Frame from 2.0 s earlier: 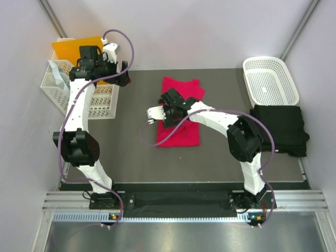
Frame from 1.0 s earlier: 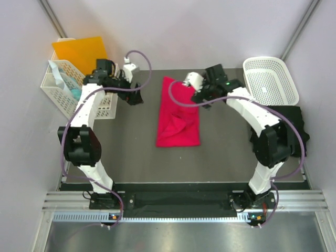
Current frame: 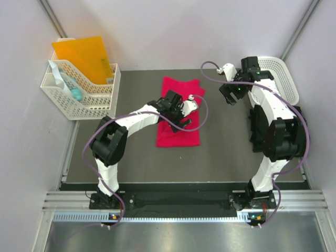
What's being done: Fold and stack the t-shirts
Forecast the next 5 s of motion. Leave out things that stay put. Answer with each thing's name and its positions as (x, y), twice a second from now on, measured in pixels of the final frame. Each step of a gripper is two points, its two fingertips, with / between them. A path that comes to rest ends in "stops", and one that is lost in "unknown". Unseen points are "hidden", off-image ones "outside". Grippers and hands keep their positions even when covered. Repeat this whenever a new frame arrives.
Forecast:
robot's left gripper: (173, 115)/(180, 129) (174, 116)/(182, 129) (173, 119)/(181, 131) (171, 122)/(178, 133) (174, 125)/(179, 133) (176, 129)/(176, 129) (172, 122)/(172, 122) (164, 114)/(165, 116) (152, 108)/(159, 114) (150, 104)/(157, 111) (138, 94)/(147, 100)
robot's right gripper: (228, 102)/(238, 91) (228, 100)/(239, 90) (229, 100)/(239, 90) (229, 100)/(239, 90) (229, 100)/(239, 90) (229, 100)/(239, 90) (228, 100)/(238, 90) (227, 101)/(237, 91) (221, 113)/(229, 102) (212, 120)/(218, 109) (203, 129)/(206, 119)

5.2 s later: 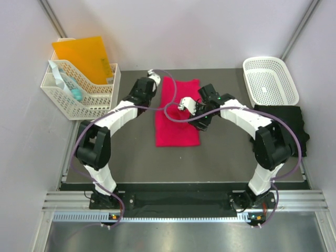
robot's left gripper: (133, 94)/(142, 99) (116, 93)/(126, 96) (117, 94)/(126, 98) (117, 92)/(127, 95) (119, 94)/(129, 97) (121, 92)/(130, 96) (122, 91)/(131, 95) (130, 93)/(139, 98) (147, 100)/(156, 106) (151, 99)/(161, 105) (157, 103)/(165, 108)
robot's right gripper: (197, 129)/(200, 119) (190, 130)/(192, 121) (184, 125)/(186, 118) (184, 122)/(184, 121) (185, 116)/(185, 116) (191, 109)/(191, 109) (196, 106)/(196, 104) (195, 109)/(199, 98) (215, 105)/(216, 104) (204, 110)/(204, 110) (194, 109)/(194, 109)

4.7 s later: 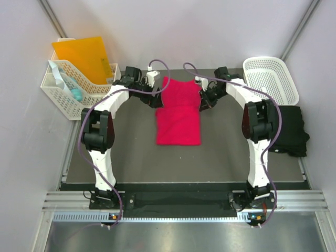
robot's left gripper: (154, 100)/(163, 106) (157, 106)/(164, 112) (155, 107)/(163, 113) (156, 113)/(163, 117) (156, 116)/(162, 120) (156, 112)/(163, 117) (157, 113)/(164, 117) (156, 112)/(163, 117) (155, 109)/(161, 114) (156, 110)/(163, 115) (160, 112)/(161, 112)
robot's right gripper: (199, 111)/(199, 111) (193, 110)/(193, 110) stops

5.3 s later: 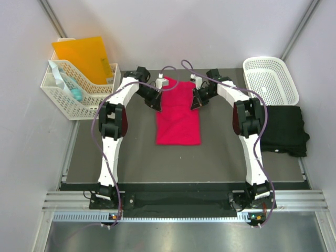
robot's left gripper: (161, 112)/(161, 112) (164, 109)/(164, 109) (160, 106)/(166, 114) (155, 102)/(162, 111) (150, 98)/(158, 107) (128, 75)/(142, 84) (115, 64)/(132, 70) (114, 63)/(131, 69) (113, 58)/(130, 64) (108, 54)/(126, 59) (108, 53)/(126, 59)
robot's right gripper: (190, 110)/(190, 110) (190, 110)/(190, 110) (190, 110)/(190, 110) (190, 110)/(190, 110) (189, 109)/(193, 106) (196, 110)/(200, 99) (186, 138)/(185, 125) (180, 143)/(179, 131) (178, 144)/(178, 132) (177, 139)/(177, 138) (174, 137)/(174, 136)

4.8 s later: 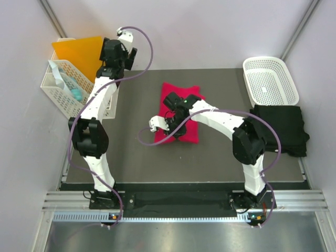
robot's left gripper: (108, 53)/(126, 59) (108, 53)/(126, 59) (109, 53)/(127, 59) (111, 55)/(129, 60) (113, 55)/(130, 61) (115, 57)/(133, 63) (124, 58)/(140, 65) (156, 80)/(165, 90) (167, 88)/(173, 98) (165, 87)/(172, 97) (167, 90)/(171, 97)
robot's right gripper: (176, 137)/(175, 136) (176, 138)/(175, 137) (182, 114)/(181, 113) (181, 106)/(181, 105) (182, 108)/(182, 101) (182, 95)/(184, 83) (188, 99)/(193, 87) (211, 109)/(218, 101) (210, 108)/(216, 101) stops

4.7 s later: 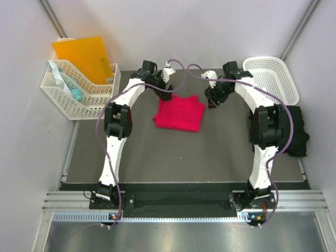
robot's left gripper: (165, 89)/(172, 99) (167, 90)/(171, 95) (167, 90)/(171, 96) (168, 92)/(171, 96) (169, 96)/(169, 96) (168, 99)/(169, 100) (166, 97)/(170, 101) (167, 96)/(171, 100) (164, 97)/(169, 101) (164, 92)/(169, 94) (166, 95)/(170, 98)
robot's right gripper: (209, 108)/(214, 102) (209, 107)/(214, 102) (209, 107)/(214, 101) (209, 107)/(215, 101) (204, 106)/(210, 101) (200, 107)/(205, 105) (203, 106)/(208, 104) (202, 106)/(207, 104) (201, 106)/(205, 105) stops

